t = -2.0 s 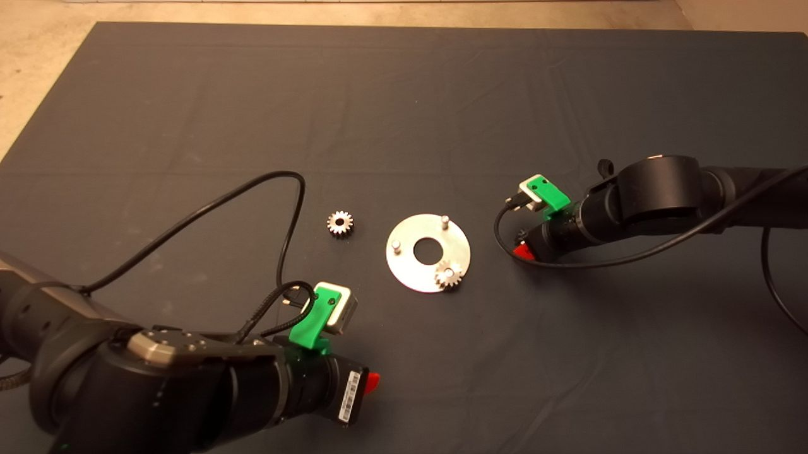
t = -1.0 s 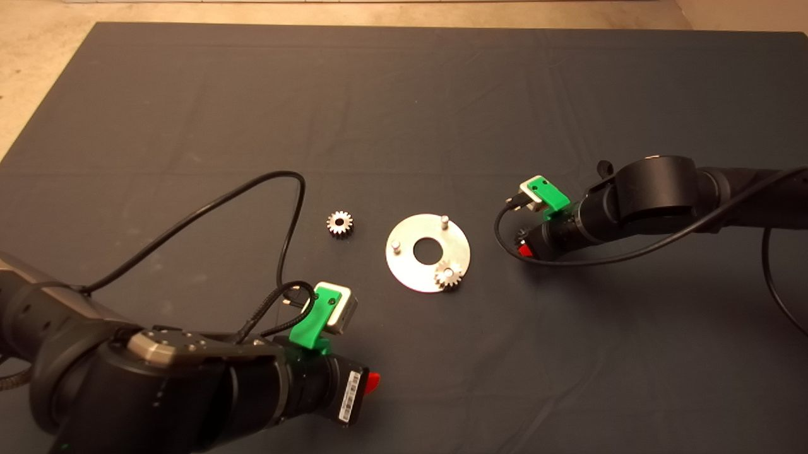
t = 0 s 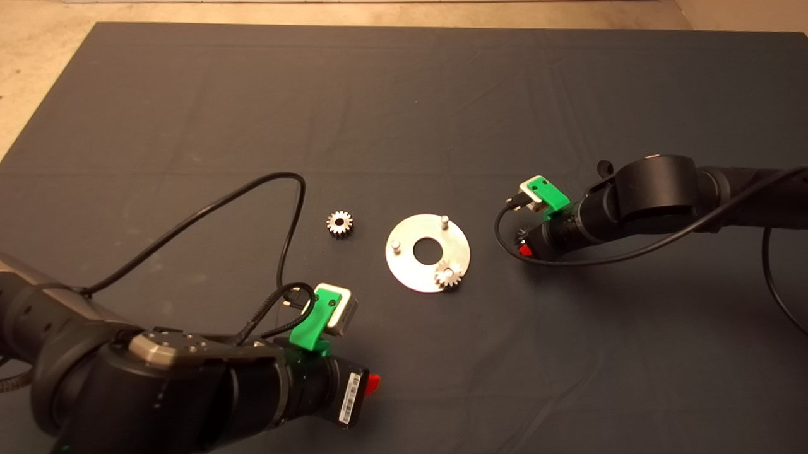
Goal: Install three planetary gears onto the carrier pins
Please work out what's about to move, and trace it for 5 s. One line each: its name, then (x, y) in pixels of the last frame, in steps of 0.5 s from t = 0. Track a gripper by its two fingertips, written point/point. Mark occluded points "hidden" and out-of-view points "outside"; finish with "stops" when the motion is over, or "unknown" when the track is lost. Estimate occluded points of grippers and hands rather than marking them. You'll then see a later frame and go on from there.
small silver gear: (524, 240) (509, 228) (493, 215) (463, 220) (450, 226) (447, 224) (443, 221) (449, 215) (451, 212) (444, 214) (443, 213)
robot's right gripper: (526, 248)/(539, 241) (525, 239)/(537, 232) (512, 214)/(524, 206) (464, 235)/(475, 226) (459, 231)/(470, 222) (452, 233)/(463, 223) (447, 230)/(458, 220) (453, 226)/(464, 215) (454, 223)/(465, 213) (446, 223)/(457, 213) (445, 221)/(456, 211)

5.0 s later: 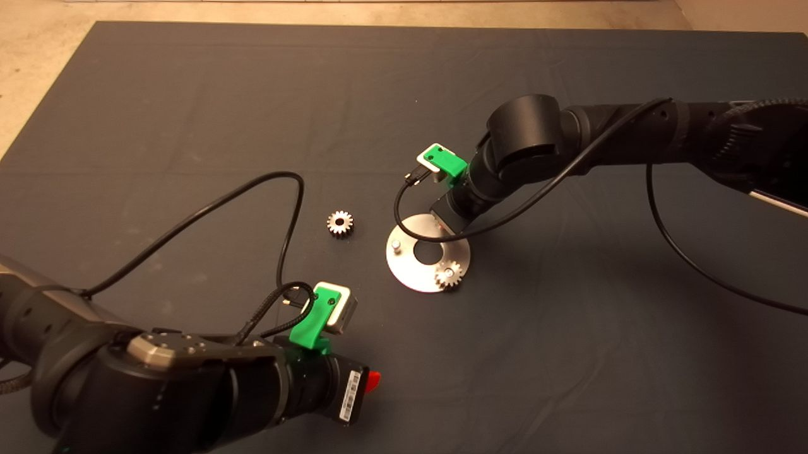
robot's right gripper: (445, 221)/(456, 211) (445, 221)/(456, 211) (446, 221)/(457, 212) (446, 222)/(457, 212) (446, 224)/(457, 214) (445, 227)/(456, 218) (446, 231)/(457, 221) (445, 231)/(457, 221) (444, 232)/(458, 220) (442, 233)/(459, 219) (438, 237)/(461, 216)

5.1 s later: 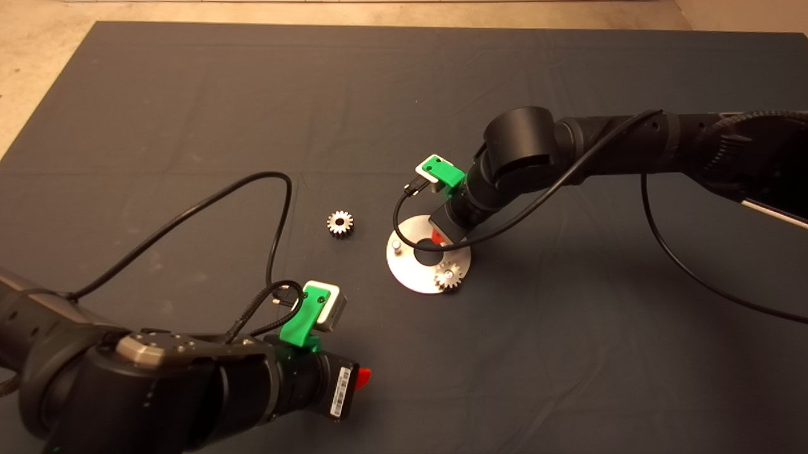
robot's left gripper: (327, 363)/(362, 373) (326, 362)/(360, 372) (326, 361)/(360, 374) (331, 360)/(363, 376) (325, 345)/(354, 368) (290, 299)/(314, 323) (264, 253)/(292, 273) (294, 235)/(322, 253) (306, 227)/(333, 244) (317, 223)/(344, 239) (324, 220)/(351, 235)
robot's right gripper: (437, 238)/(462, 215) (474, 193)/(504, 168) (589, 288)/(621, 260) (575, 323)/(608, 301) (563, 321)/(596, 299) (561, 322)/(594, 299) (557, 324)/(590, 301) (551, 334)/(583, 310) (551, 334)/(583, 310) (550, 328)/(582, 304) (551, 327)/(583, 303)

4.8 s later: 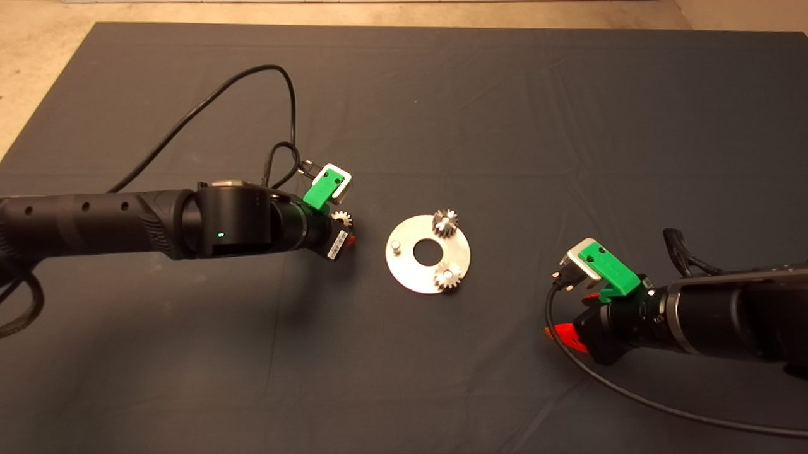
robot's right gripper: (550, 327)/(583, 303) (551, 327)/(583, 303) (551, 327)/(583, 303) (552, 327)/(584, 303) (569, 323)/(603, 301) (581, 320)/(616, 300) (586, 319)/(621, 299) (589, 318)/(624, 299) stops

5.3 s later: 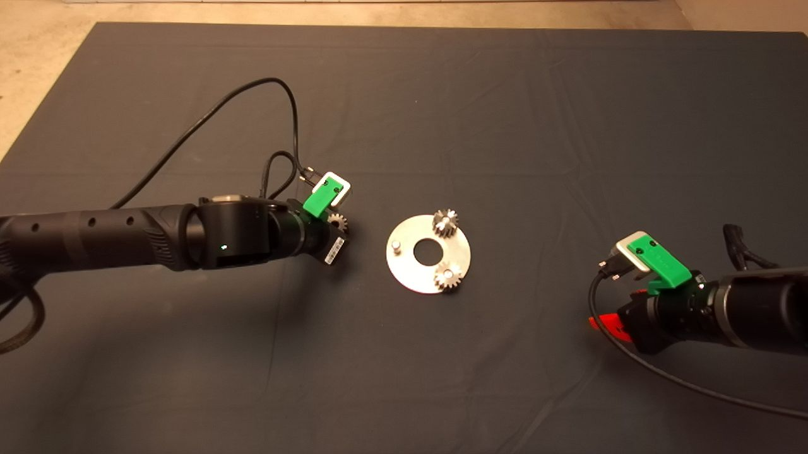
small silver gear: (336, 227) (346, 237) (357, 247) (376, 250) (391, 243) (394, 240) stops
robot's left gripper: (330, 228)/(338, 234) (328, 221)/(337, 228) (346, 249)/(355, 258) (368, 251)/(376, 260) (381, 243)/(389, 252) (388, 239)/(396, 248) stops

